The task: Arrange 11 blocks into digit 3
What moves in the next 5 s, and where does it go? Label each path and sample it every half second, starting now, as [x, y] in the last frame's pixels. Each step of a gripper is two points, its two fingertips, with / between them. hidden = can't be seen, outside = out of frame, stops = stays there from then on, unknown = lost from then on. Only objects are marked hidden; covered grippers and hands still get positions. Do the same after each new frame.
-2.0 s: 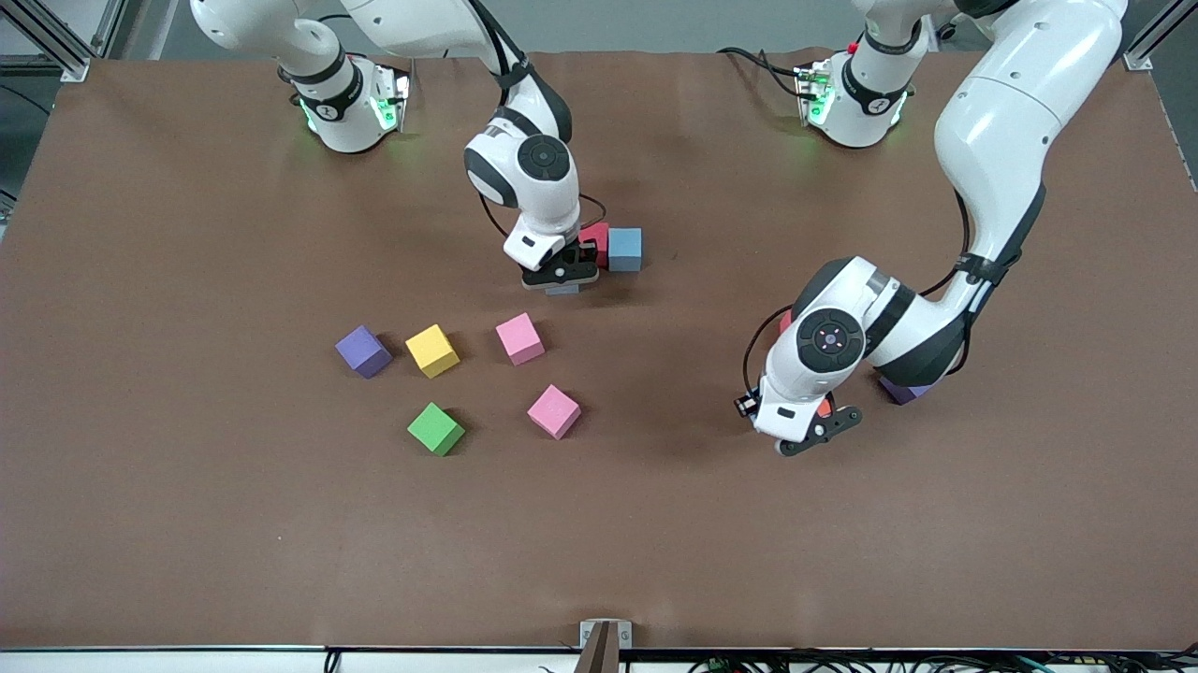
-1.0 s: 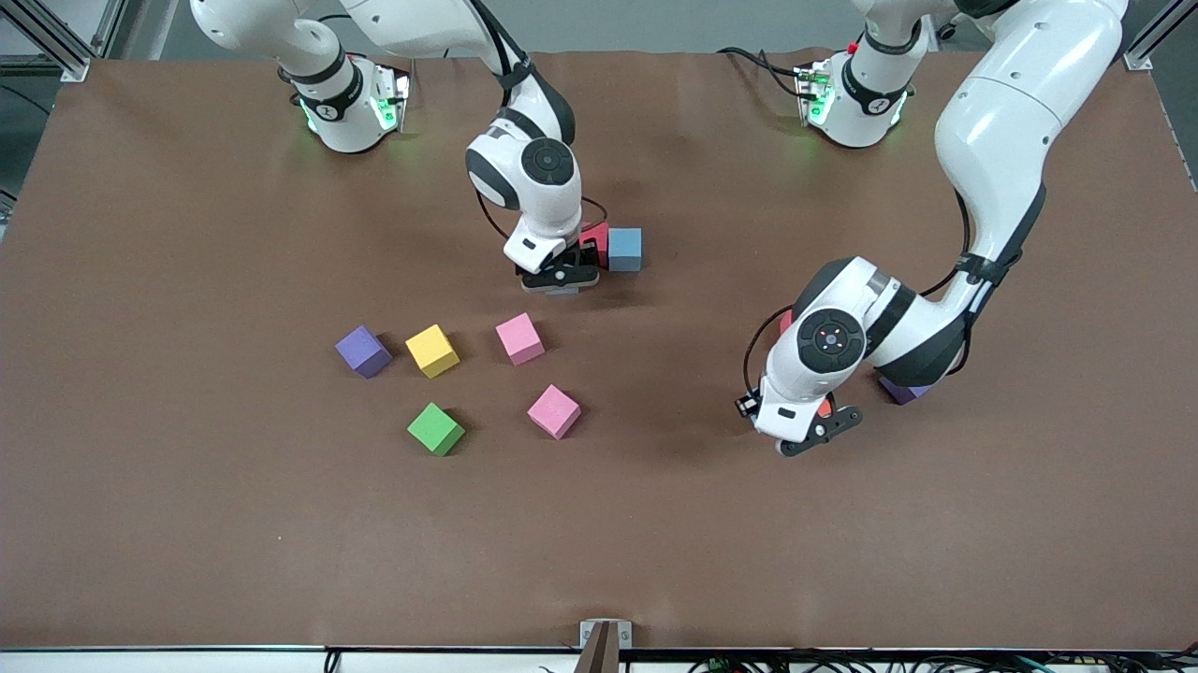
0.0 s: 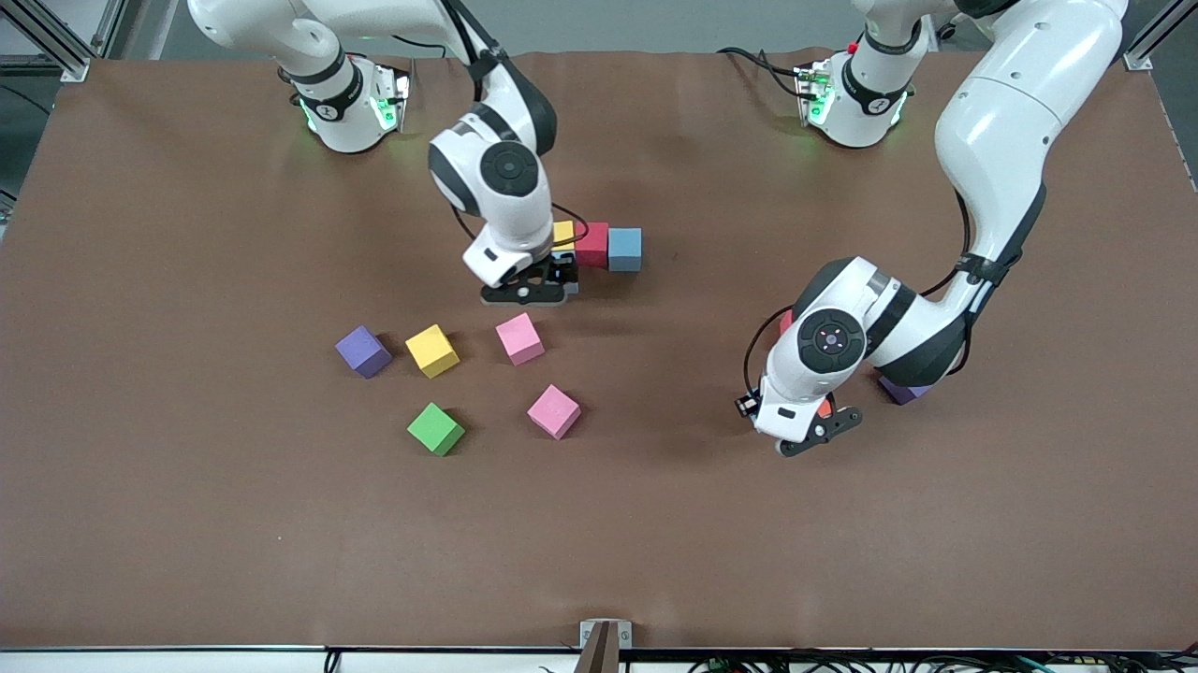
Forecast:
pink block: [520, 338] [520, 338] [520, 338] [520, 338] [520, 338] [520, 338] [520, 338] [522, 340] [529, 343] [552, 329] [556, 321]
robot's right gripper: [507, 287]/[557, 288] [423, 294]/[477, 307] [445, 313]/[488, 344] [486, 332]/[516, 370] [493, 328]/[514, 370] [501, 322]/[520, 364] [511, 322]/[529, 358] [517, 325]/[530, 350] [524, 329]/[544, 347] [538, 323]/[566, 327] [540, 318]/[569, 318]

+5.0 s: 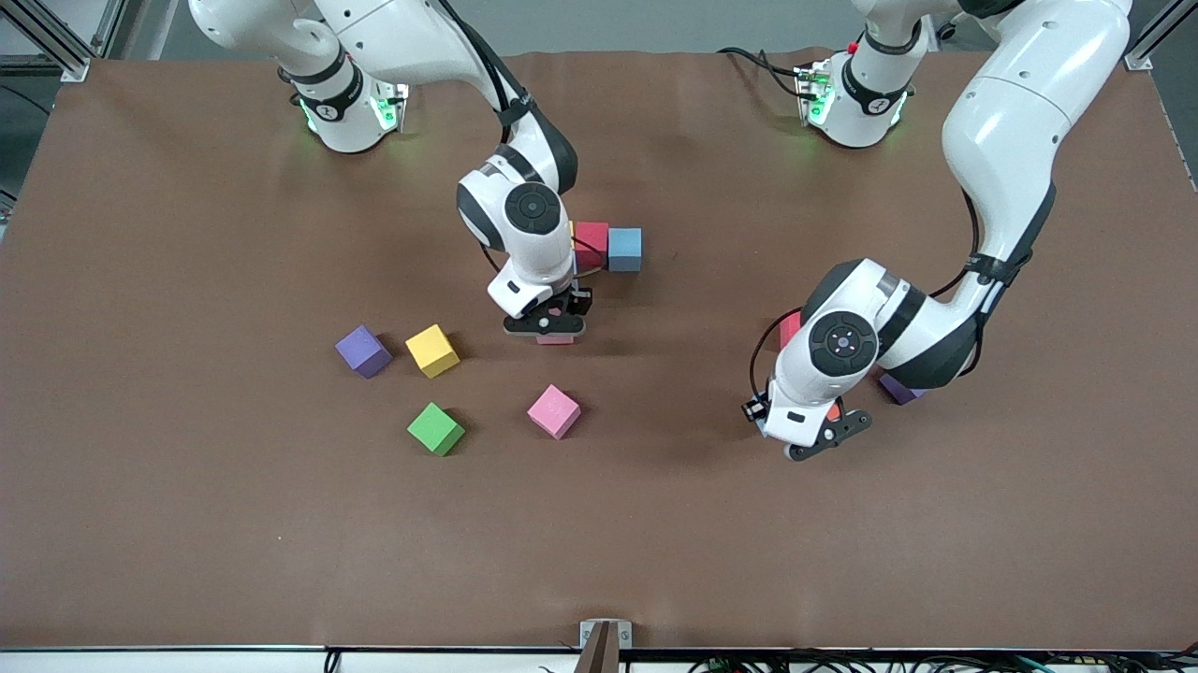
blue block: [773, 413] [773, 413] [773, 413] [773, 413] [773, 413] [773, 413] [773, 415] [773, 417] [768, 414] [738, 395] [684, 367]
robot's left gripper: [761, 414]/[788, 400] [760, 413]/[787, 400] [759, 413]/[786, 399] [757, 413]/[784, 399] [755, 413]/[782, 399] [756, 414]/[783, 400] [758, 417]/[785, 403] [759, 418]/[786, 403] [758, 419]/[781, 399] [731, 402]/[742, 375] [678, 376]/[678, 347]
robot's right gripper: [540, 318]/[568, 318] [542, 307]/[571, 307] [543, 305]/[571, 305] [547, 302]/[575, 301] [548, 301]/[576, 300] [547, 301]/[576, 300] [547, 301]/[575, 300] [546, 300]/[575, 299] [533, 297]/[581, 296] [521, 301]/[570, 302] [441, 294]/[496, 306]

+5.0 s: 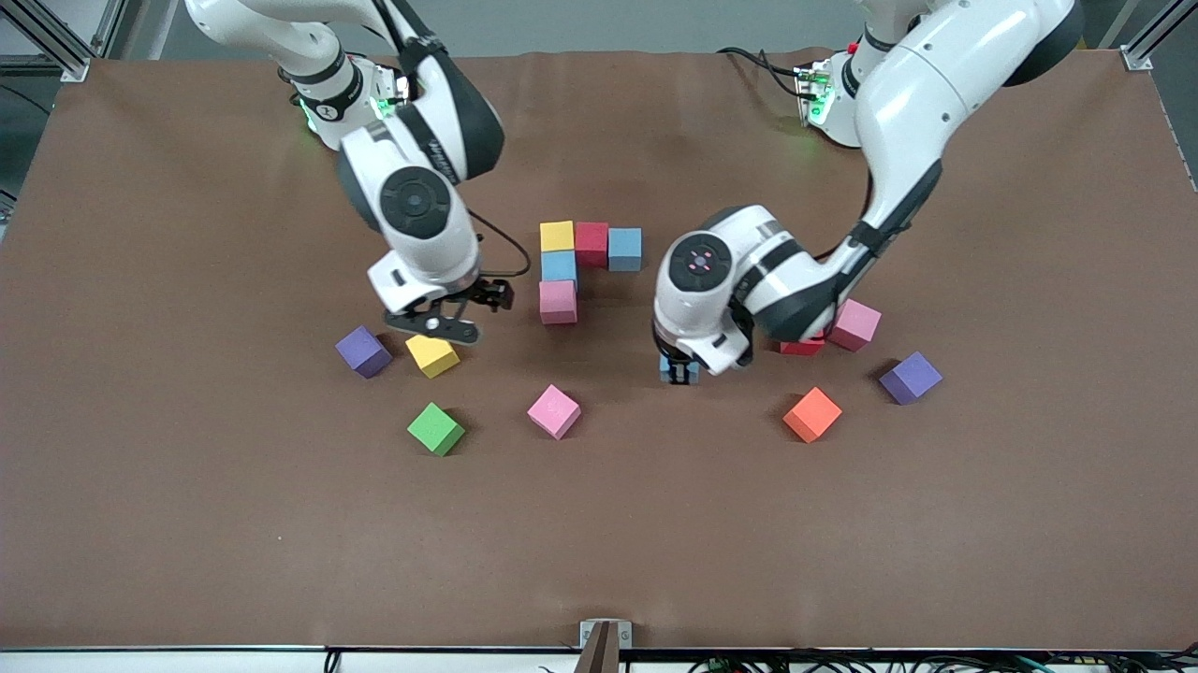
blue block: [680, 365] [629, 332] [606, 318] [599, 306] stops
yellow block: [432, 350] [432, 350] [432, 350] [432, 350] [432, 350] [435, 350] [438, 353] [451, 353] [484, 353] [516, 347] [545, 344]
robot's left gripper: [673, 373]/[673, 344] [623, 342]/[621, 315] [602, 329]/[602, 302] [594, 316]/[594, 290] [593, 313]/[592, 288] [591, 314]/[591, 288] [589, 317]/[588, 291] [592, 329]/[592, 286] [610, 321]/[613, 277] [703, 388]/[711, 340] [781, 422]/[801, 376]
robot's right gripper: [433, 293]/[488, 306] [365, 298]/[422, 321] [386, 316]/[425, 355] [395, 329]/[423, 368] [402, 340]/[429, 377] [412, 342]/[434, 372] [421, 343]/[440, 367] [435, 347]/[457, 360] [468, 352]/[495, 355] [497, 354]/[525, 353] [520, 355]/[548, 354]

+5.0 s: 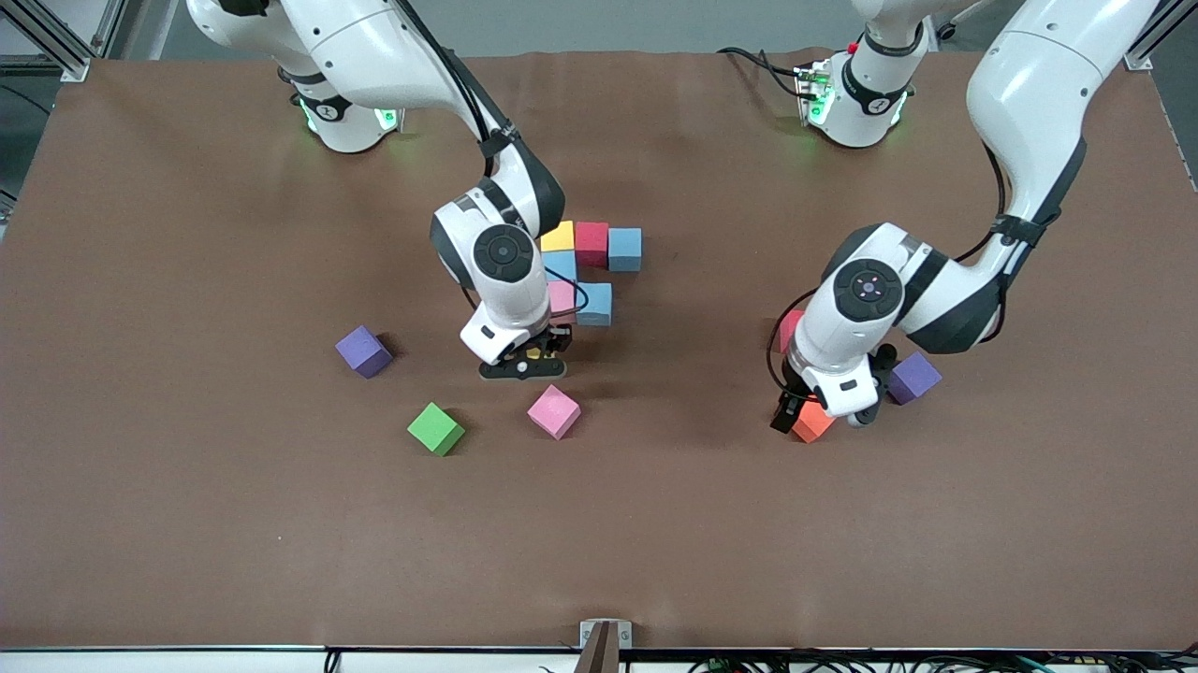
orange block: [811, 415] [811, 415] [811, 415] [811, 415] [810, 415] [807, 419] [777, 405] [709, 375] [673, 336] [654, 322] [633, 310]
robot's left gripper: [780, 422]/[799, 376] [799, 429]/[826, 388] [803, 433]/[831, 394] [805, 433]/[836, 396] [801, 437]/[834, 403] [802, 434]/[824, 411] [774, 420]/[789, 394] [712, 387]/[714, 357] [675, 347]/[674, 318] [657, 333]/[656, 305] [635, 321]/[636, 293]
robot's right gripper: [519, 356]/[547, 355] [533, 344]/[560, 342] [539, 339]/[566, 337] stops

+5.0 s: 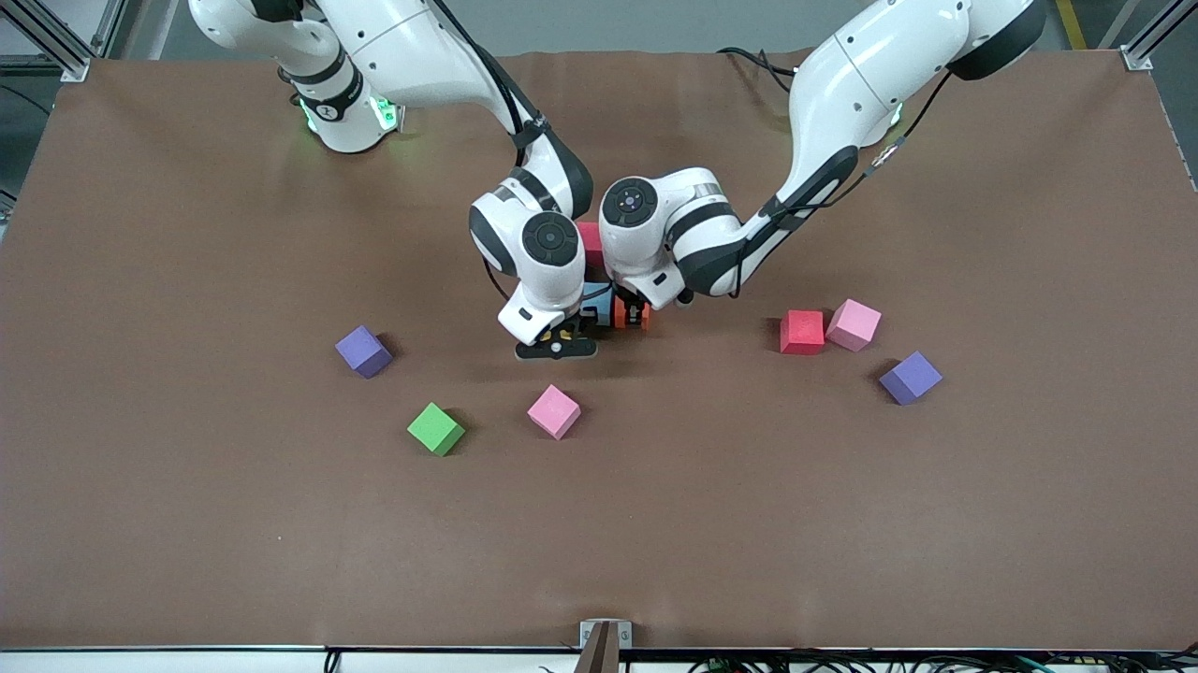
robot's left gripper: [635, 321]/[636, 294] [633, 325]/[633, 297] [629, 324]/[629, 296] [628, 323]/[627, 295] [632, 334]/[632, 289] [635, 317]/[637, 271] [705, 340]/[706, 290] [808, 334]/[808, 283] [817, 326]/[820, 280] [816, 334]/[814, 288] [801, 340]/[799, 295]
robot's right gripper: [543, 337]/[569, 336] [532, 341]/[581, 338] [499, 354]/[551, 357] [402, 357]/[456, 371] [446, 366]/[490, 397] [514, 391]/[551, 426] [520, 411]/[557, 444] [534, 406]/[566, 437] [546, 410]/[569, 427] [542, 413]/[568, 418] [546, 397]/[572, 399]

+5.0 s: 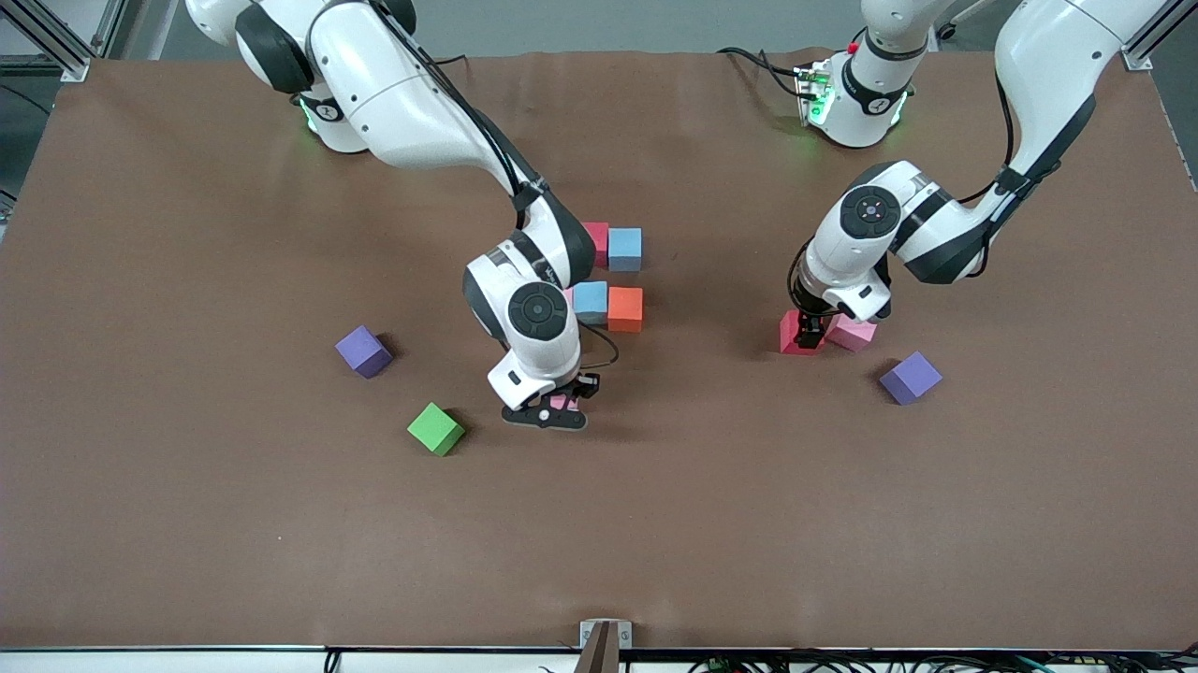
red block: [801, 333] [801, 333] [801, 333] [797, 335] [766, 358] [710, 388] [664, 394] [632, 389] [610, 381] [601, 378] [595, 374]
robot's left gripper: [801, 341]/[799, 295] [807, 346]/[806, 302] [803, 348]/[804, 303] [801, 349]/[802, 320] [766, 372]/[767, 343] [709, 403]/[710, 373] [664, 408]/[665, 378] [632, 403]/[633, 373] [608, 396]/[609, 367] [600, 393]/[601, 364] [593, 389]/[594, 361]
robot's right gripper: [546, 395]/[572, 397] [546, 381]/[571, 384] [541, 373]/[567, 375] [540, 373]/[566, 374] [540, 373]/[566, 374] [533, 372]/[569, 375] [505, 375]/[557, 382] [403, 380]/[457, 399] [372, 400]/[417, 430] [395, 423]/[435, 452] [406, 422]/[443, 449]

